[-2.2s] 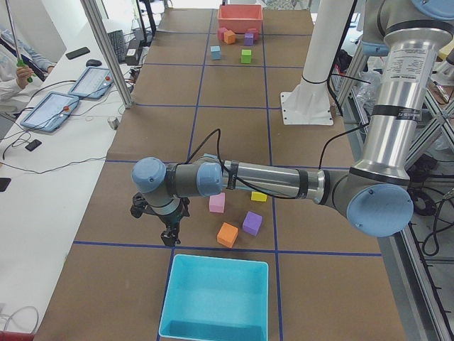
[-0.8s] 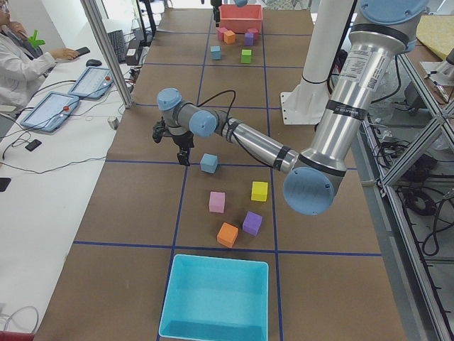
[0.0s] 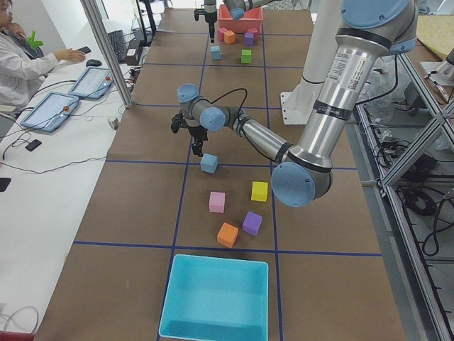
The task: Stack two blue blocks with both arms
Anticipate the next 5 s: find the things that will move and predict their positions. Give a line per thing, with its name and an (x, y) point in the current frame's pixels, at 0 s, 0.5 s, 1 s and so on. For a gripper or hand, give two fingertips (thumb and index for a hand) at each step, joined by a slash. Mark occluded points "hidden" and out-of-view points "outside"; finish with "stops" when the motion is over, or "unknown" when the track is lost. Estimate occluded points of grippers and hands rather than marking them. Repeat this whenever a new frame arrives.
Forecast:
robot's left gripper: (200, 156)/(205, 141) (201, 156)/(207, 142) (202, 161)/(208, 147) (202, 166)/(208, 152) (202, 167)/(208, 153) (202, 167)/(208, 153) (202, 167)/(208, 153) (202, 167)/(208, 152) (202, 167)/(208, 153) (202, 170)/(208, 156) (204, 171)/(210, 157)
robot's right gripper: (213, 41)/(212, 34) (210, 44)/(210, 36) (210, 46)/(210, 39) (210, 48)/(210, 41) (211, 52)/(211, 45) (212, 53)/(212, 45) (214, 52)/(213, 44) (215, 50)/(214, 43) (215, 52)/(214, 44) stops

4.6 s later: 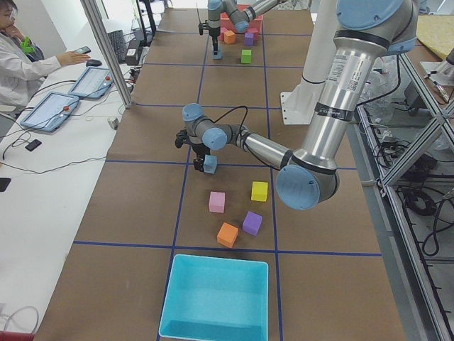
light blue block: (209, 163) (209, 164) (209, 165) (207, 155) (205, 144) (204, 136) (204, 134) (204, 133) (204, 133) (206, 124) (208, 112)
light blue block: (217, 53) (217, 53) (217, 54) (214, 58) (212, 64) (215, 77) hidden hidden hidden hidden hidden
robot's left gripper: (202, 170)/(208, 156) (204, 171)/(210, 157) (205, 168)/(209, 160) (205, 162)/(208, 154) (202, 148)/(204, 140) (202, 140)/(203, 132) (203, 137)/(203, 129) (203, 137)/(203, 129) (203, 137)/(203, 129) (202, 133)/(202, 125) (203, 117)/(203, 109)
robot's right gripper: (215, 53)/(214, 46) (215, 54)/(214, 47) (215, 56)/(214, 51) (212, 57)/(212, 52) (211, 66)/(211, 61) (212, 83)/(213, 77) (211, 93)/(213, 88) (211, 101)/(213, 95) (214, 104)/(215, 98) (211, 103)/(213, 94) (201, 91)/(203, 82)

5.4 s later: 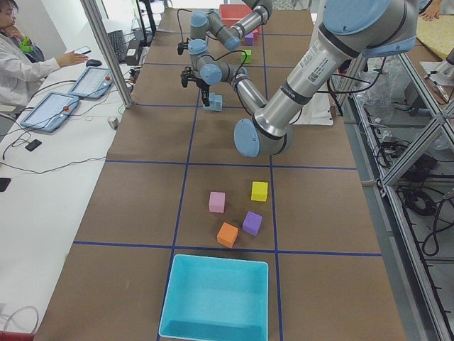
light blue block: (209, 102) (213, 99) (217, 96) stops
hand on the left: (77, 52)/(89, 57) (77, 52)/(89, 57) (77, 52)/(89, 57) (70, 52)/(81, 56) (56, 51)/(66, 56) (42, 51)/(51, 55) (35, 49)/(43, 52) (35, 45)/(43, 47) (45, 52)/(52, 54) (56, 60)/(62, 63) (49, 57)/(56, 60)
hand on the right: (16, 35)/(23, 39) (16, 35)/(23, 39) (16, 35)/(23, 39) (17, 34)/(24, 38) (18, 32)/(26, 37) (20, 31)/(27, 36) (21, 30)/(29, 35) (21, 31)/(29, 36) (21, 31)/(29, 36) (22, 30)/(29, 35) (23, 28)/(30, 28)
robot's left gripper: (207, 106)/(207, 99) (212, 102)/(213, 95) (216, 100)/(217, 93) (217, 97)/(218, 91) (217, 97)/(217, 91) (216, 98)/(216, 91) (215, 98)/(216, 91) (214, 99)/(215, 87) (207, 97)/(208, 84) (194, 106)/(197, 93) (174, 135)/(183, 120)
robot's right gripper: (196, 81)/(198, 73) (195, 79)/(197, 71) (195, 79)/(196, 71) (196, 79)/(197, 71) (196, 79)/(197, 71) (196, 79)/(197, 71) (196, 79)/(197, 71) (196, 79)/(197, 71) (195, 72)/(196, 65) (204, 57)/(203, 50) (208, 34)/(208, 28)

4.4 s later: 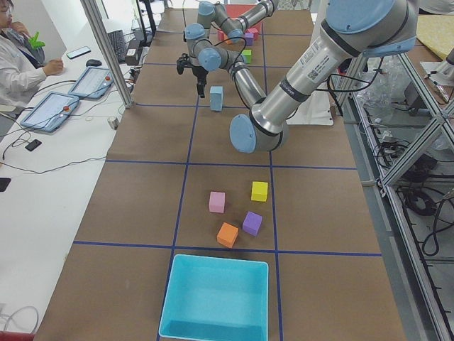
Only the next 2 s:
hand on the left: (57, 60)/(63, 63) (50, 58)/(56, 60) (42, 55)/(50, 57) (37, 52)/(45, 54) (39, 50)/(47, 52)
hand on the right: (21, 31)/(29, 36) (23, 28)/(30, 29) (25, 25)/(31, 22) (27, 24)/(32, 17) (28, 25)/(33, 18)
robot's left gripper: (196, 103)/(199, 90) (176, 130)/(185, 115) (164, 173)/(176, 155) (180, 212)/(190, 190) (200, 237)/(208, 214)
robot's right gripper: (203, 60)/(202, 53) (207, 38)/(207, 31) (216, 13)/(215, 7) (227, 4)/outside (227, 2)/outside

